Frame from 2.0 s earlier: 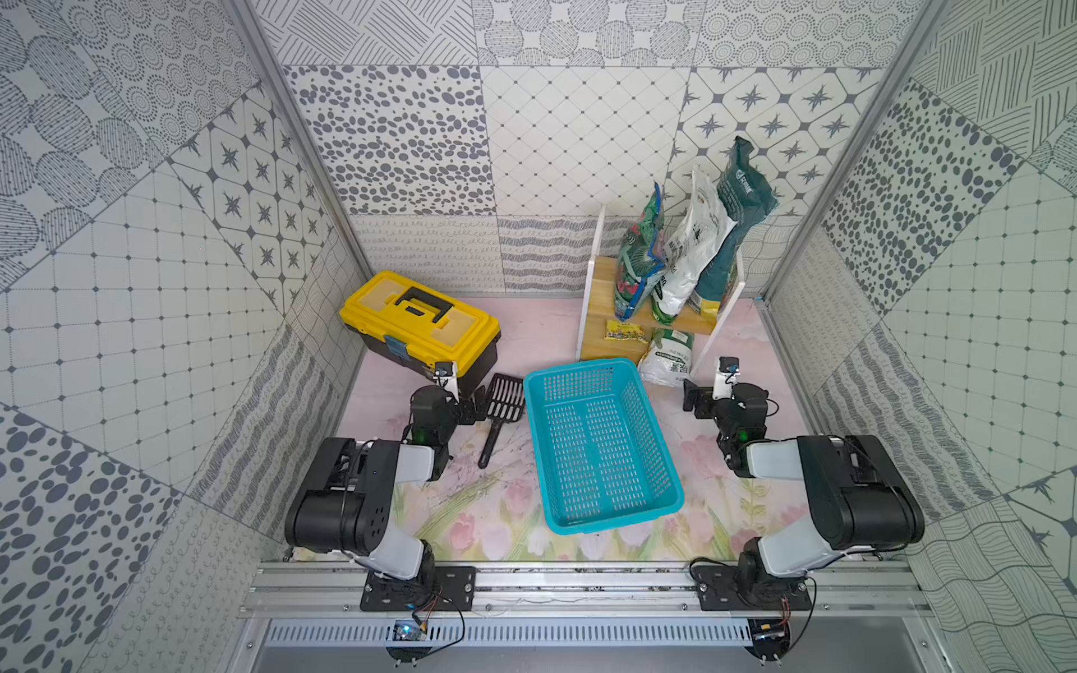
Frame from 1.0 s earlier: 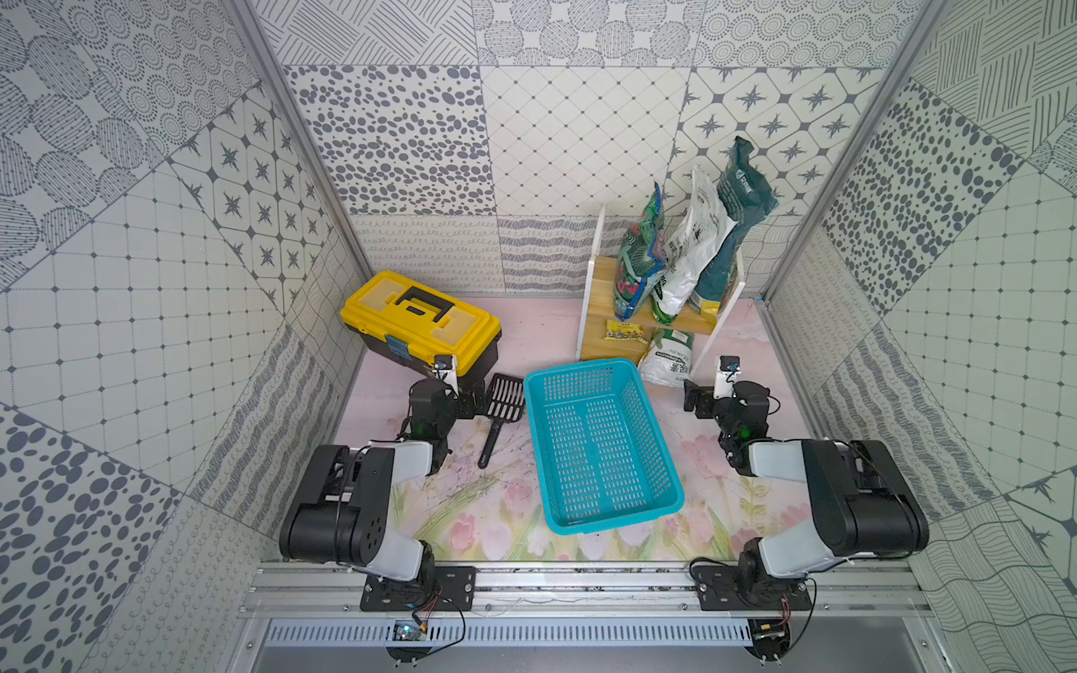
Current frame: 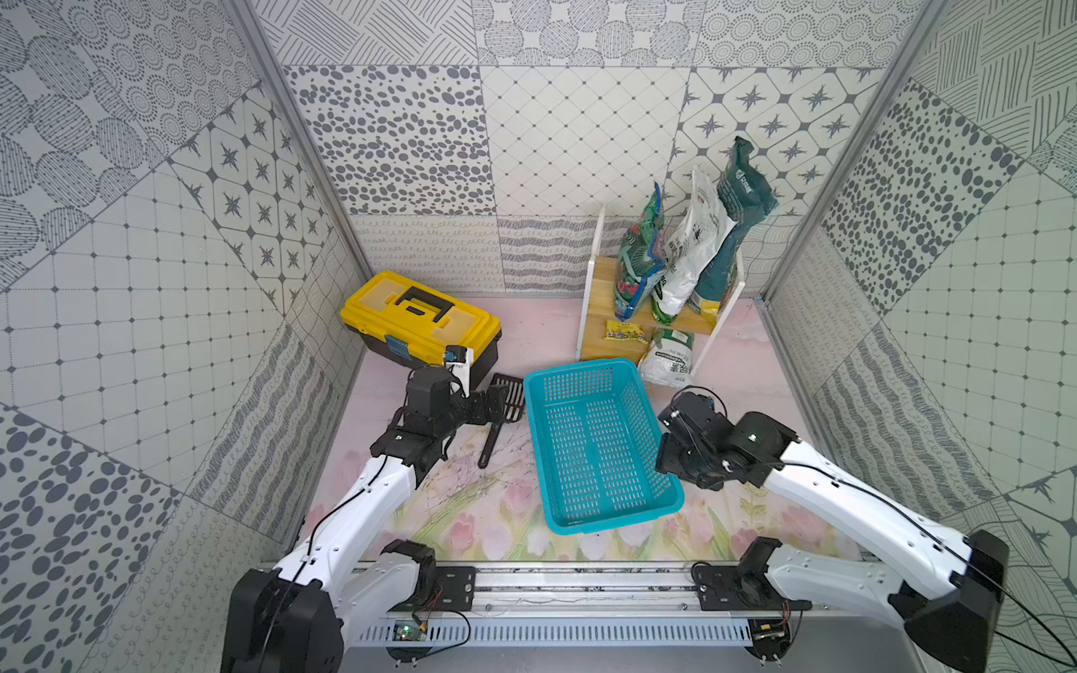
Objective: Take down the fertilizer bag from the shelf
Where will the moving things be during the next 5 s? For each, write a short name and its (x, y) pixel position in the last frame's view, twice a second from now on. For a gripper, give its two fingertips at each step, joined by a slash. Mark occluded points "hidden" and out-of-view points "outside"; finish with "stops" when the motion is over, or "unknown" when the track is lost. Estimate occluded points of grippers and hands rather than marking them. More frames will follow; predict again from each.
turquoise plastic basket: (601, 444) (601, 444) (622, 417) (624, 422) (624, 422) (623, 423) (619, 427) (602, 437) (591, 432) stops
robot's right gripper: (660, 458)/(691, 469) (668, 488)/(685, 502) (696, 463)/(705, 468) (696, 426)/(720, 432) (695, 454)/(723, 471) (677, 464)/(690, 474) (698, 445)/(705, 449) (675, 429)/(681, 431) (654, 397)/(687, 405) (664, 316)/(691, 331) (643, 256)/(681, 262)

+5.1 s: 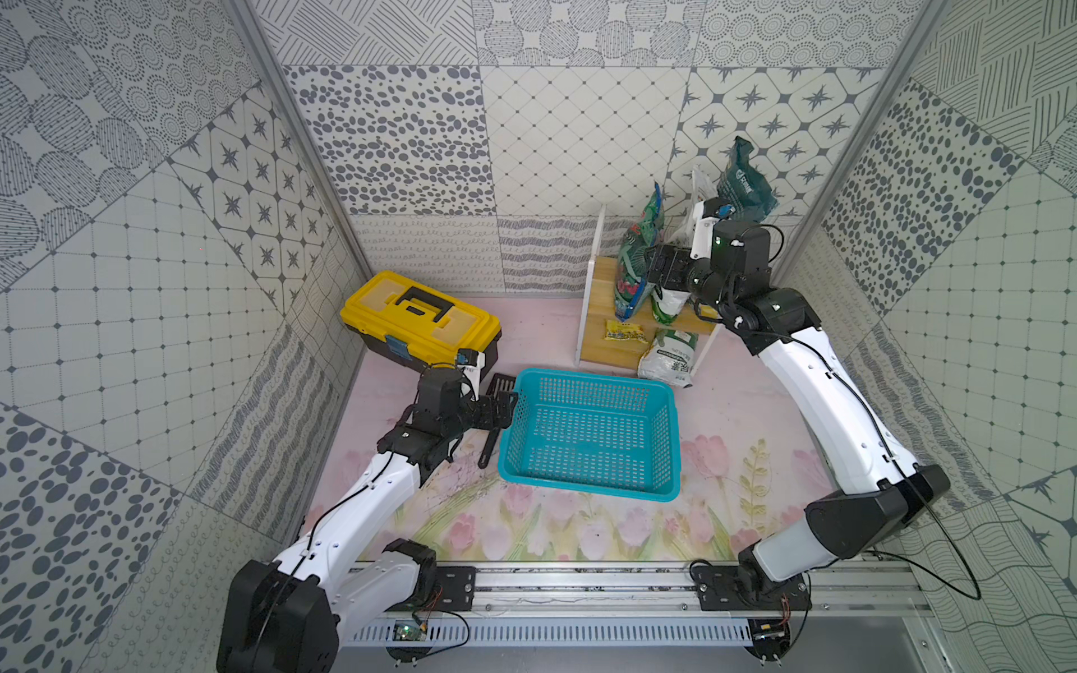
colorful blue-green fertilizer bag: (638, 261) (637, 260) (632, 261) (614, 283) (577, 345) (545, 393) (525, 412) (522, 418) (524, 422) stops
robot's left gripper: (479, 391)/(517, 396) (479, 391)/(517, 396) (480, 391)/(517, 396) (480, 392)/(517, 397) (480, 393)/(517, 397) (468, 390)/(507, 392) (447, 387)/(488, 383) (445, 387)/(486, 382) (442, 383)/(484, 378) (452, 353)/(493, 349) (509, 367)/(514, 367)
robot's right gripper: (645, 253)/(684, 258) (637, 240)/(657, 242) (648, 238)/(648, 238) (621, 254)/(622, 254) (578, 340)/(578, 340) (557, 362)/(557, 362) (525, 395)/(525, 395) (488, 412)/(515, 405) (484, 413)/(521, 406) (513, 387)/(541, 387) (496, 385)/(516, 392)

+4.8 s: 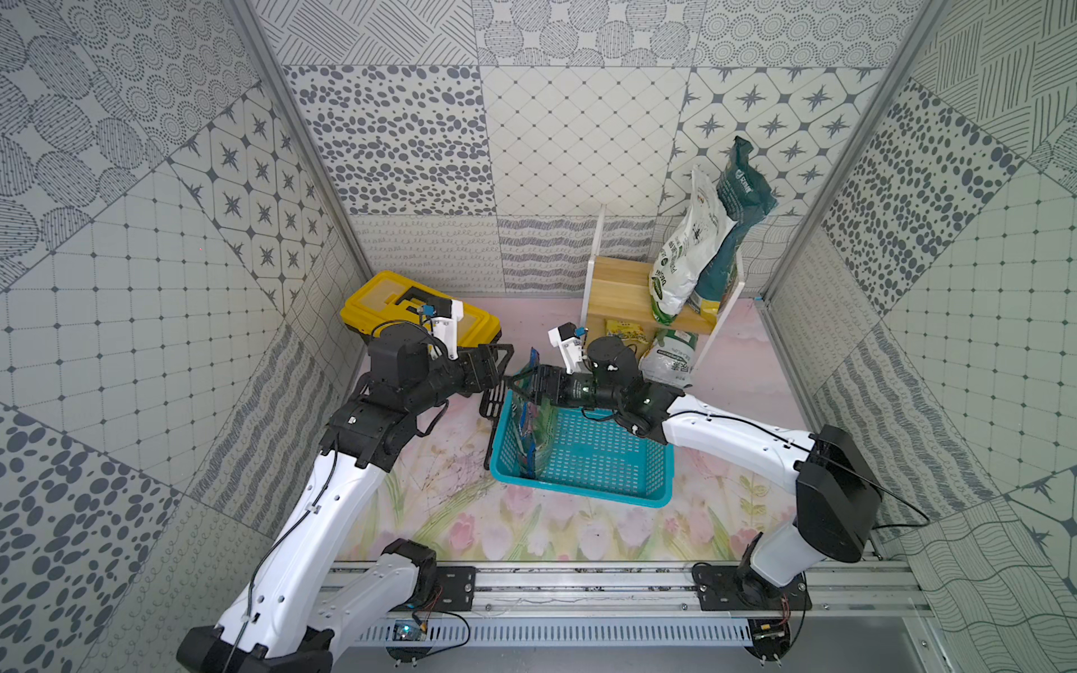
large white fertilizer bag: (692, 249) (692, 249) (692, 249) (692, 249) (692, 249) (689, 249) (687, 252) (691, 258) (687, 262) (681, 265) (684, 281)
robot's left gripper: (482, 350)/(512, 349) (526, 395)/(526, 395) (532, 415)/(532, 415) (518, 427)/(519, 427) (517, 422)/(518, 422) stops
robot's right gripper: (507, 384)/(531, 388) (491, 381)/(509, 392) (500, 378)/(521, 389) (597, 319)/(621, 331) (666, 305)/(695, 320) (678, 265)/(712, 277) (686, 258)/(700, 264) (698, 271)/(698, 271) (682, 275)/(700, 283) (684, 269)/(684, 269) (691, 290)/(691, 290)

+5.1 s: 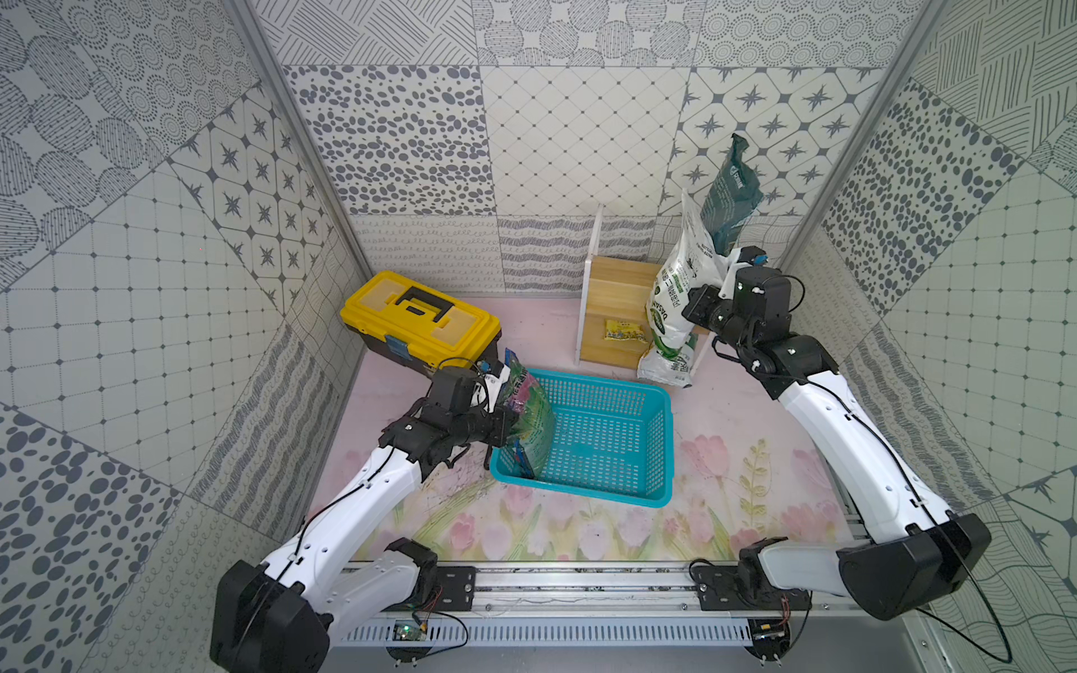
large white fertilizer bag: (685, 284) (648, 308) (608, 394) (583, 404) (557, 414) stops
robot's left gripper: (517, 416)/(517, 416) (516, 416)/(517, 416) (516, 415)/(517, 416) (516, 415)/(517, 416) (515, 414)/(516, 414) (510, 411)/(511, 411) (496, 371)/(505, 374) (552, 377)/(552, 377) (551, 398)/(552, 399) (539, 403)/(540, 403) (533, 396)/(534, 397)
robot's right gripper: (689, 292)/(689, 293) (650, 320)/(651, 320) (614, 395)/(614, 395) (574, 404)/(574, 404) (529, 414)/(544, 414) (506, 412)/(540, 411) (548, 375)/(569, 383) (585, 380)/(585, 380) (646, 342)/(672, 357) (706, 245)/(746, 260) (722, 202)/(746, 210)

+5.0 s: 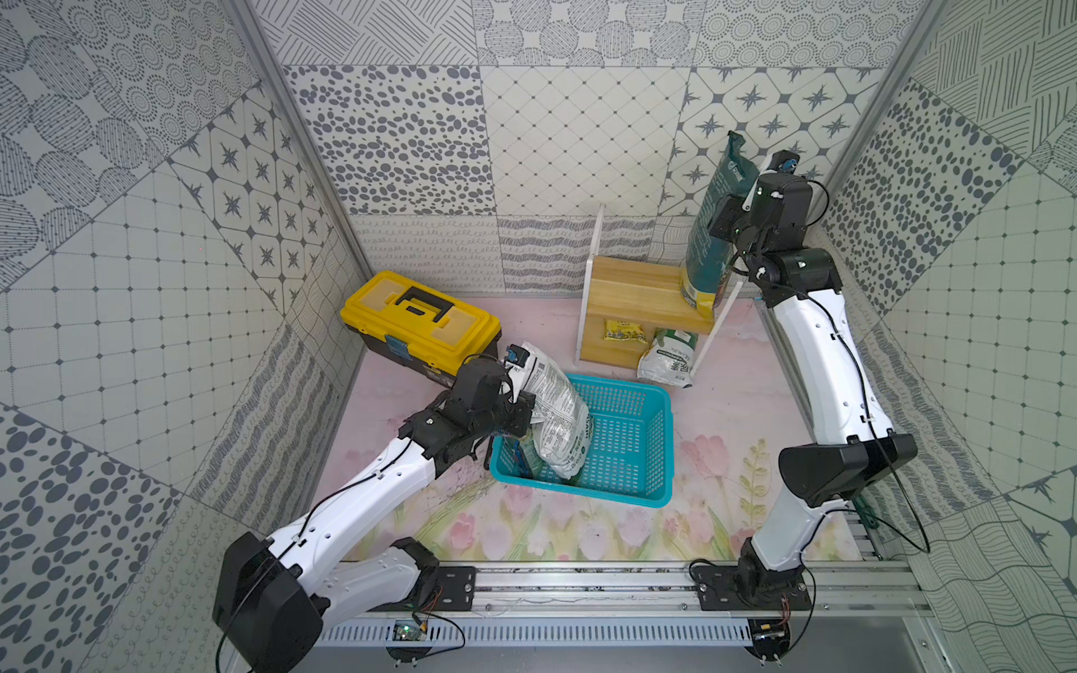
dark green fertilizer bag: (719, 224) (697, 232) (675, 239) (653, 267) (631, 329) (611, 382) (598, 405) (594, 414) stops
robot's left gripper: (533, 396)/(534, 397) (533, 396)/(533, 396) (534, 396)/(535, 396) (534, 396)/(535, 396) (534, 396)/(535, 396) (534, 396)/(535, 396) (534, 396)/(535, 396) (533, 395)/(534, 395) (533, 395)/(534, 395) (527, 392)/(528, 393) (495, 383)/(519, 392)
robot's right gripper: (722, 202)/(746, 210) (727, 209)/(728, 209) (696, 214)/(696, 214) (667, 241)/(667, 241) (650, 308)/(651, 308) (620, 359)/(620, 359) (567, 387)/(567, 387) (550, 369)/(578, 374) (589, 333)/(610, 344) (649, 403)/(649, 403) (644, 453)/(644, 453)

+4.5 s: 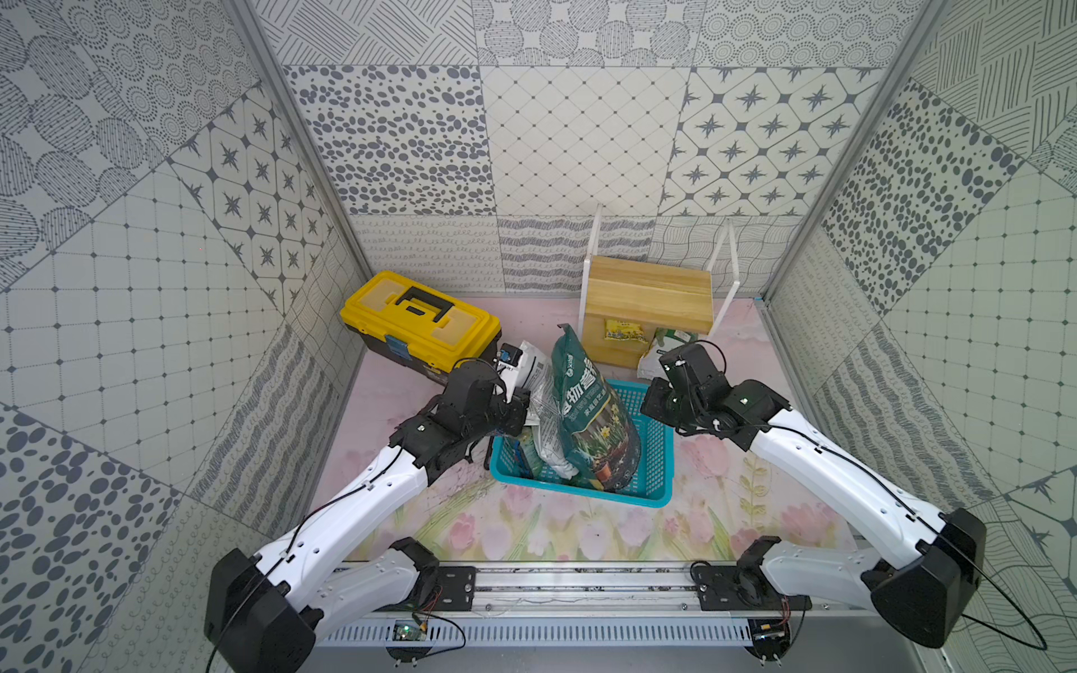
turquoise plastic basket: (584, 436) (584, 436) (584, 436) (584, 436) (584, 436) (584, 436) (579, 436) (547, 422) stops
colorful blue-green fertilizer bag: (515, 421) (514, 421) (513, 421) (512, 421) (512, 421) (512, 421) (510, 419) (481, 407) stops
large white fertilizer bag: (549, 414) (546, 412) (543, 410) (541, 409) (545, 411) (549, 412) (552, 412) (525, 400) (521, 397) (517, 395) (512, 395)
dark green fertilizer bag: (594, 414) (593, 413) (592, 413) (592, 413) (599, 414) (606, 416) (602, 417) (570, 407) (563, 405) (558, 404) (550, 404)
black slotted scoop: (495, 416) (495, 416) (495, 416) (495, 416) (495, 416) (495, 416) hidden hidden (459, 427) stops
robot's left gripper: (527, 392)/(528, 393) (495, 383)/(519, 392) (474, 377)/(504, 382) (472, 374)/(502, 379) (472, 356)/(504, 362) (517, 332)/(547, 343) (554, 346)/(583, 364) (564, 349)/(590, 366) (588, 369)/(613, 390) (578, 378)/(591, 388) (543, 376)/(554, 383)
robot's right gripper: (649, 403)/(649, 403) (644, 453)/(644, 453) (632, 457)/(641, 460) (620, 455)/(644, 461) (631, 407)/(653, 416) (658, 432)/(675, 442) (654, 456)/(659, 459) (619, 445)/(625, 448) (631, 417)/(647, 427) (663, 373)/(681, 381) (640, 385)/(662, 372)

